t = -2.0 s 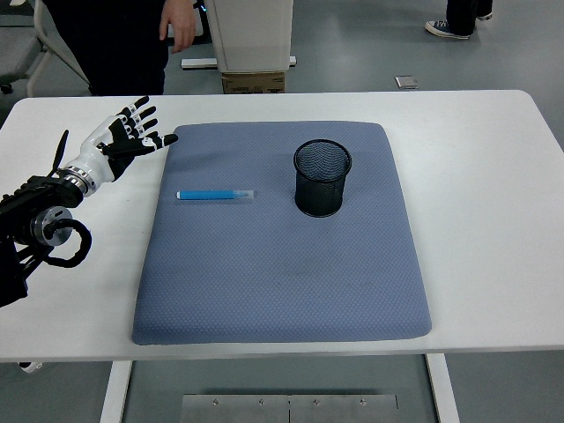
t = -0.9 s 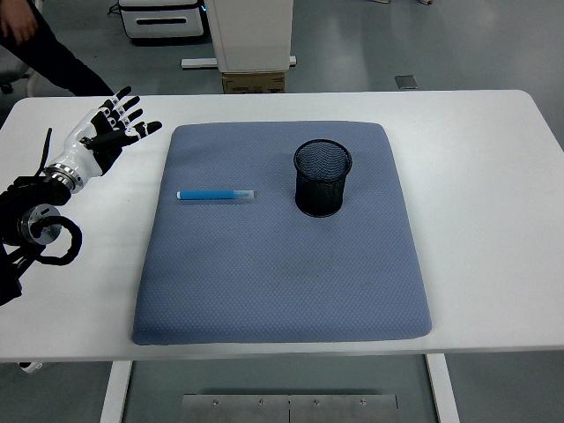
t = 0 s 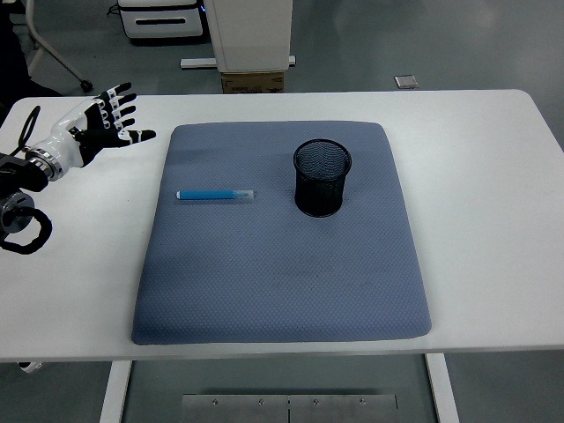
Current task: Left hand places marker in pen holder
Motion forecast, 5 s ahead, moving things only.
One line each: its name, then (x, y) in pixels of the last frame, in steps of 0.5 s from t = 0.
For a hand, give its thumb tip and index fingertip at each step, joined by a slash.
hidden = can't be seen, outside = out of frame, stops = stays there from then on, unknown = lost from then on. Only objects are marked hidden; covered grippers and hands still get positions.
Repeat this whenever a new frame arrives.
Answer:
white and black robot hand: (155, 134)/(130, 85) (180, 153)/(171, 95) (187, 185)/(205, 123) (189, 205)/(227, 147) (203, 221)/(247, 170) (198, 213)/(245, 164) (199, 213)/(248, 164) (200, 223)/(251, 177) (196, 220)/(248, 178) (197, 222)/(252, 182) (194, 218)/(248, 182)

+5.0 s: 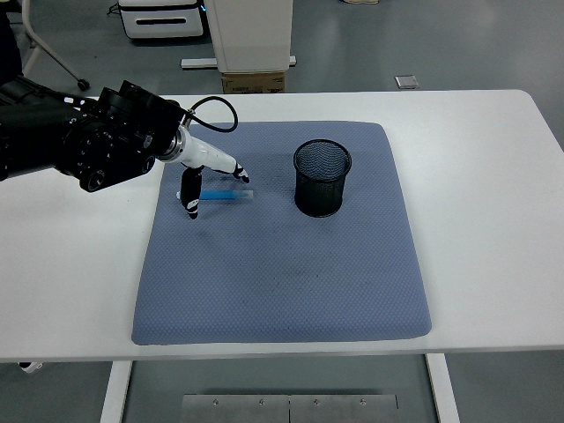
blue marker: (215, 195) (214, 197) (213, 200) (212, 204) (211, 204) (210, 202) (211, 203) (211, 205) (212, 205) stops
white and black robot hand: (194, 218)/(248, 182) (206, 218)/(245, 191) (215, 211)/(238, 199) (218, 210)/(234, 204) stops

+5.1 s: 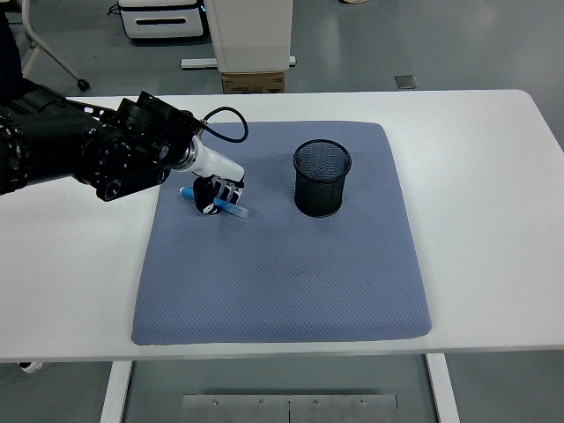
blue marker: (214, 203) (215, 204) (214, 204) (221, 191) (235, 173) (256, 156) (286, 147) (321, 149) (343, 148) (353, 144) (347, 153)
white and black robot hand: (218, 211)/(234, 204) (218, 211)/(234, 206) (217, 210)/(232, 207) (225, 197)/(240, 194) (239, 180)/(253, 175) (260, 163)/(276, 157) (290, 156)/(306, 148) (321, 157)/(340, 147) (342, 157)/(363, 144) (352, 152)/(372, 137) (357, 153)/(380, 127)

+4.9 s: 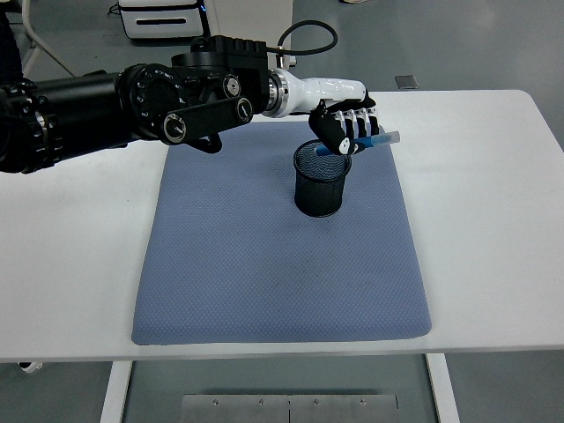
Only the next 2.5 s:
blue marker: (358, 144) (316, 180) (322, 181) stops
white and black robot hand: (357, 151)/(375, 135) (357, 158)/(394, 103) (282, 91)/(292, 4) (230, 64)/(194, 2) (146, 89)/(109, 51) (129, 102)/(91, 69)

